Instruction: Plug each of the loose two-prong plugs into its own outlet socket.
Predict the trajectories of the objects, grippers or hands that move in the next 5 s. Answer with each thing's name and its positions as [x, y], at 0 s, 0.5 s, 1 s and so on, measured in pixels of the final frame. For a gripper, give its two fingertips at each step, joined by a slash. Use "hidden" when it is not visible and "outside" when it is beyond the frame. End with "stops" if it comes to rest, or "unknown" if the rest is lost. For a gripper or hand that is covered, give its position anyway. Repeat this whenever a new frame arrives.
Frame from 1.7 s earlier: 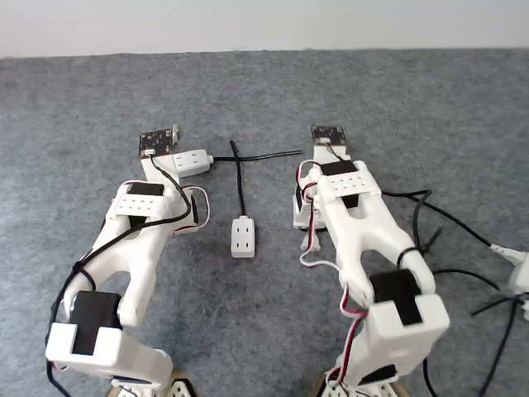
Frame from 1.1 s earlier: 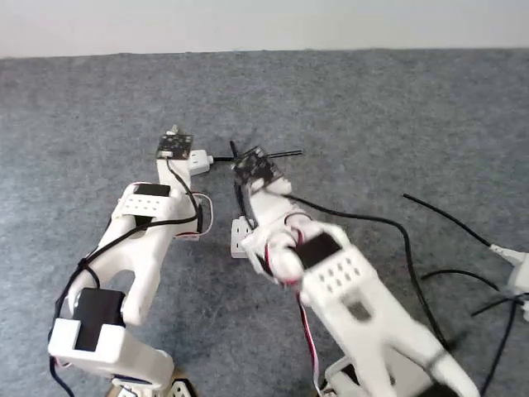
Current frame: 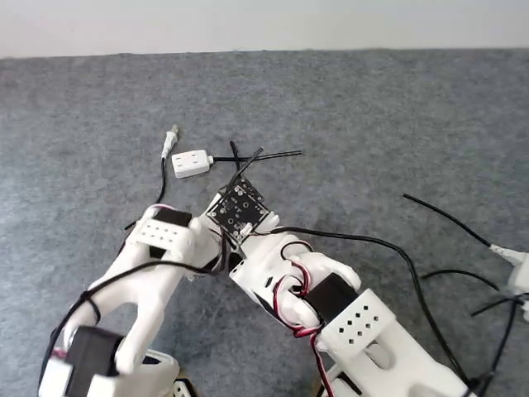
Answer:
white two-prong plug with black cord: [225, 217] [258, 218] [292, 220] [321, 223] [329, 230] [330, 232] [335, 234] [355, 235] [360, 236] stops
left gripper: [205, 256]/[209, 261] [197, 248]/[202, 251] [190, 239]/[195, 242] [184, 232]/[189, 235] stops
right gripper: [222, 239]/[231, 234] [253, 235]/[264, 233] [285, 230]/[296, 232] [312, 227]/[324, 231] [322, 231]/[333, 234] [322, 232]/[334, 235] [322, 233]/[338, 231] [346, 235]/[364, 236] [346, 233]/[368, 234] [350, 233]/[370, 235] [355, 233]/[373, 236]

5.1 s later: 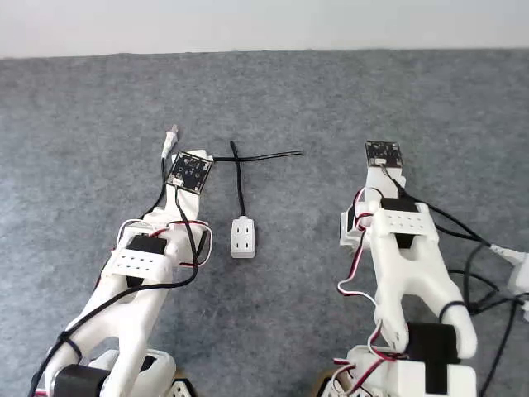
white two-prong plug with black cord: [362, 234] [362, 235] [362, 236] [362, 237] [359, 232] [359, 232] [359, 232] [362, 234] [360, 234] [356, 235] [334, 238]
right gripper: [356, 233]/[374, 237] [357, 233]/[374, 238] [357, 233]/[374, 240] [358, 233]/[374, 242] [354, 232]/[366, 240] [354, 232]/[366, 240] [354, 232]/[367, 240] [356, 233]/[368, 241] [355, 233]/[367, 241] [350, 235]/[362, 242] [329, 239]/[341, 243]

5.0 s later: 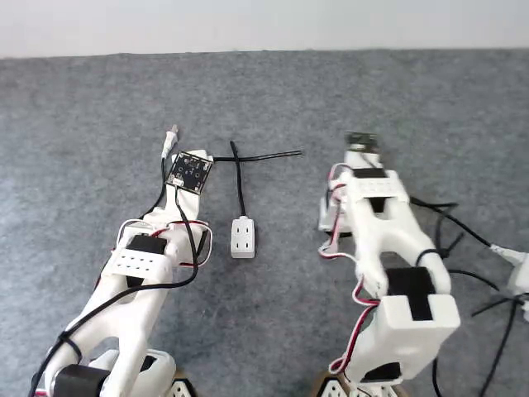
white two-prong plug with black cord: [334, 238] [321, 243] [317, 246] [317, 246] [317, 246] [318, 245] [298, 251] [279, 246] [275, 240] [275, 235] [274, 229]
left gripper: [184, 232]/[189, 235] [184, 232]/[189, 235] [184, 232]/[189, 235] [184, 232]/[189, 235] [184, 232]/[189, 235] [184, 232]/[189, 235] [183, 230]/[189, 233] [181, 231]/[187, 234] [188, 237]/[193, 241] [196, 245]/[200, 249] [204, 253]/[207, 258]
right gripper: [329, 239]/[341, 243] [316, 244]/[329, 246] [312, 245]/[326, 248] [312, 244]/[327, 248] [311, 245]/[325, 250] [311, 245]/[324, 250] [292, 255]/[304, 257] [277, 259]/[288, 256] [274, 255]/[284, 251] [273, 249]/[284, 245] [272, 243]/[283, 239]

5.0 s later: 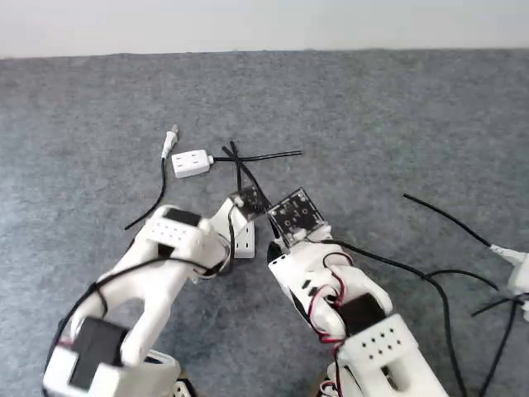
white two-prong plug with black cord: [274, 229] [275, 222] [263, 195] [250, 194] [245, 197] [243, 200] [246, 204] [248, 204] [251, 194] [262, 212] [270, 214]
left gripper: [204, 253]/[207, 258] [202, 241]/[205, 245] [177, 212]/[183, 214] [173, 193]/[179, 193] [172, 183]/[178, 184] [172, 178]/[177, 178] [172, 178]/[177, 178] [169, 200]/[175, 201] [181, 226]/[186, 229] [195, 244]/[199, 249] [188, 233]/[193, 237]
right gripper: [272, 243]/[283, 239] [269, 237]/[281, 233] [255, 206]/[269, 203] [244, 206]/[256, 202] [239, 208]/[252, 205] [237, 211]/[249, 208] [240, 214]/[252, 211] [243, 215]/[255, 212] [246, 204]/[259, 201] [258, 224]/[270, 219] [265, 226]/[277, 223]

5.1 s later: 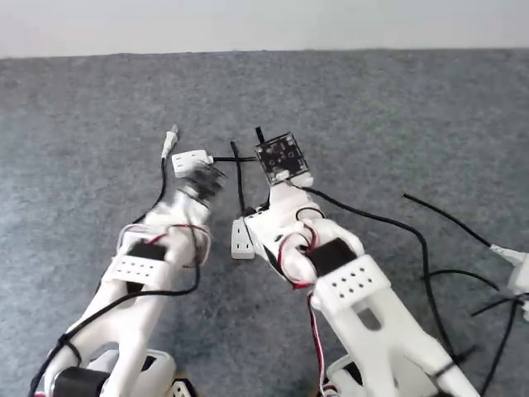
white two-prong plug with black cord: [272, 213] [268, 209] [259, 208] [252, 204] [253, 204] [250, 208] [247, 214] [245, 218] hidden [236, 215] [234, 210]
left gripper: [186, 230]/[191, 233] [163, 178]/[168, 176] [157, 167]/[162, 164] [157, 166]/[162, 164] [157, 166]/[162, 164] [156, 167]/[162, 164] [156, 167]/[162, 165] [154, 169]/[160, 167] [150, 171]/[159, 170] [143, 169]/[159, 167] [134, 167]/[153, 164]
right gripper: [266, 226]/[279, 222] [261, 222]/[274, 219] [253, 220]/[266, 217] [247, 216]/[259, 214] [246, 216]/[259, 213] [244, 220]/[257, 217] [242, 226]/[254, 222] [239, 231]/[250, 225] [236, 234]/[248, 227] [232, 239]/[248, 229] [228, 245]/[248, 232]

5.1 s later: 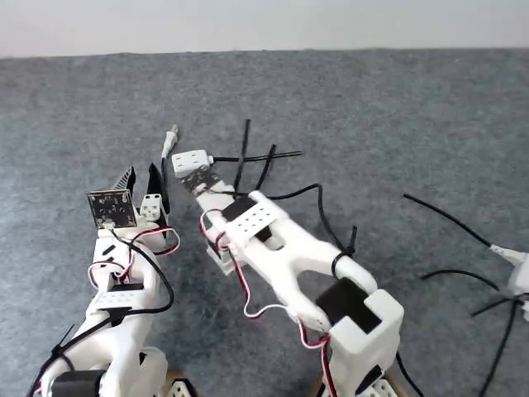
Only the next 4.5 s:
white two-prong plug with black cord: [233, 209] [241, 198] [196, 180] [184, 179] [184, 179] [211, 172] [303, 114] [262, 157] [231, 209] [274, 271]
white outlet socket with black cord: [238, 234] [242, 227] [230, 206] [222, 195] [222, 192] [252, 176] [345, 128] [306, 155] [273, 192] [318, 244]
left gripper: [132, 166]/[152, 163] [132, 166]/[152, 163] [128, 165]/[147, 161] [94, 163]/[112, 155] [92, 163]/[110, 154] [92, 163]/[111, 154] [109, 170]/[127, 160] stops
right gripper: [227, 246]/[248, 232] [229, 235]/[254, 228] [219, 209]/[243, 208] [209, 198]/[234, 197] [209, 194]/[234, 194] [241, 179]/[264, 178] [333, 130]/[358, 134] [293, 160]/[317, 159] [263, 202]/[284, 192] [308, 256]/[331, 241]

